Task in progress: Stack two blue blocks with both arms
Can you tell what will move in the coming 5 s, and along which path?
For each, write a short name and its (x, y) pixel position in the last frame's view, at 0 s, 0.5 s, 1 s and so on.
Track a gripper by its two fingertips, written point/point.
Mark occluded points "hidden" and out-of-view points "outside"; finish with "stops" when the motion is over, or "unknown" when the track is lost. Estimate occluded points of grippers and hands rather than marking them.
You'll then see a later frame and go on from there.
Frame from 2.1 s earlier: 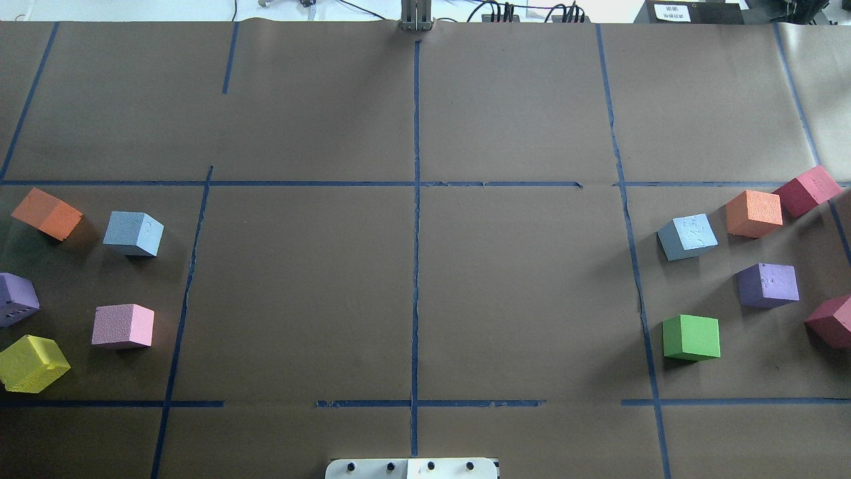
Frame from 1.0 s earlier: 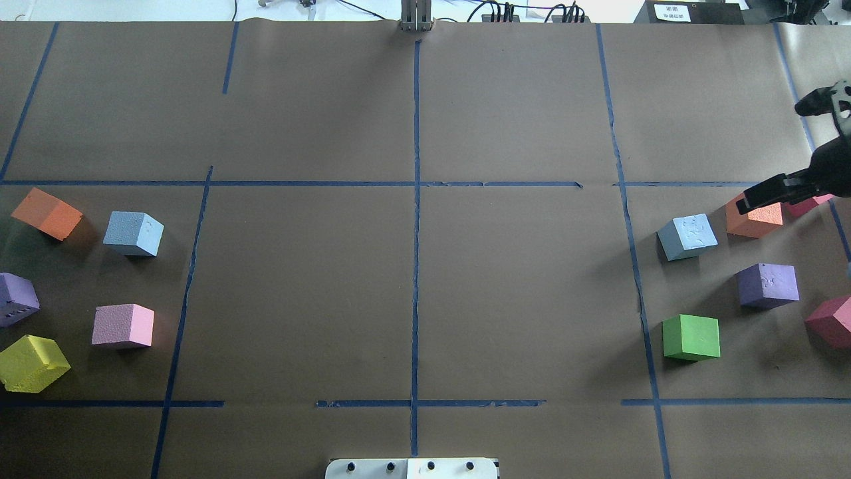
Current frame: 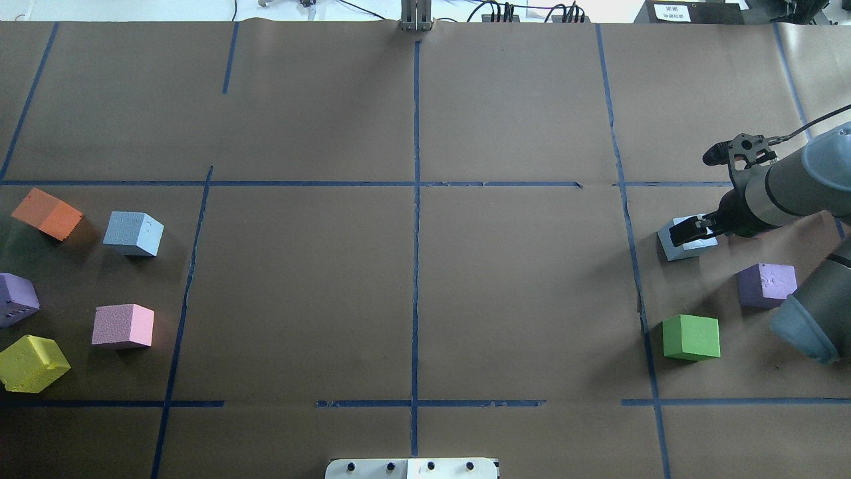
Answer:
light blue block: (687, 237) (687, 237) (687, 236) (636, 220) (488, 218) (424, 234) stops
robot's left gripper: outside outside outside outside outside outside outside outside outside outside outside/(4, 189)
robot's right gripper: (673, 241)/(720, 231) (668, 245)/(713, 234) (671, 246)/(701, 237) (623, 226)/(651, 220) (467, 217)/(499, 218) (409, 235)/(439, 238) (395, 231)/(437, 236) (393, 191)/(445, 198) (540, 146)/(594, 140) (782, 162)/(829, 142) outside

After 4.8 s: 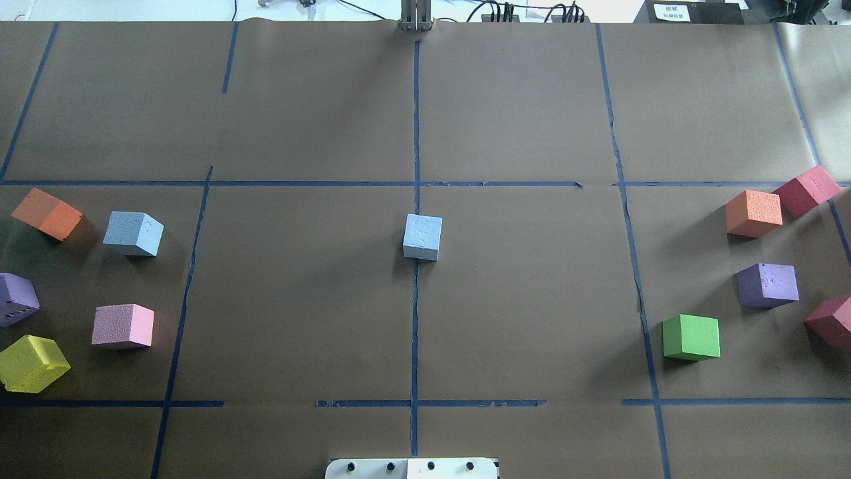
light blue block: (133, 233) (133, 233) (133, 233) (140, 229) (175, 211) (210, 192) (281, 196) (369, 210) (419, 218) stops
robot's left gripper: outside outside/(49, 202) (80, 213)/(129, 215) (106, 231)/(154, 233) (122, 238)/(164, 241) (177, 209)/(205, 211) (307, 193)/(337, 197) (395, 208)/(425, 214) (403, 221)/(432, 227) (397, 222)/(438, 231) (378, 207)/(433, 215)

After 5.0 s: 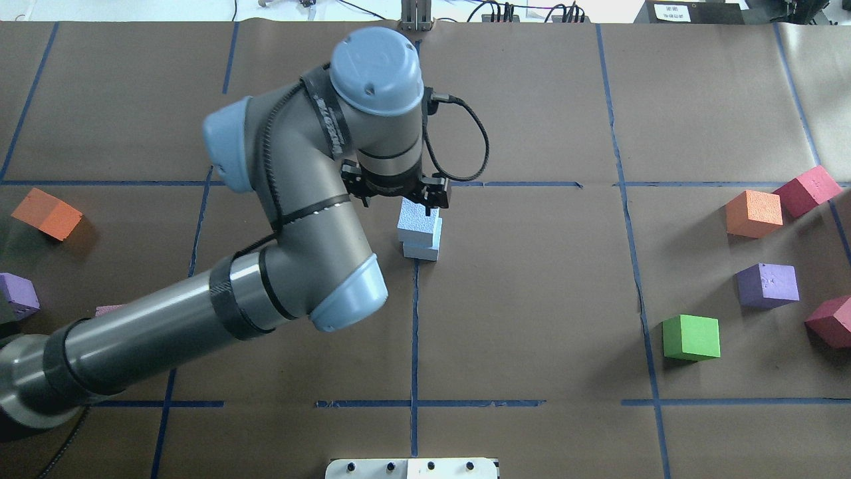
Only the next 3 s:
robot's left gripper: (371, 202)/(426, 211) (224, 141)/(277, 157) outside/(45, 124) outside outside outside outside

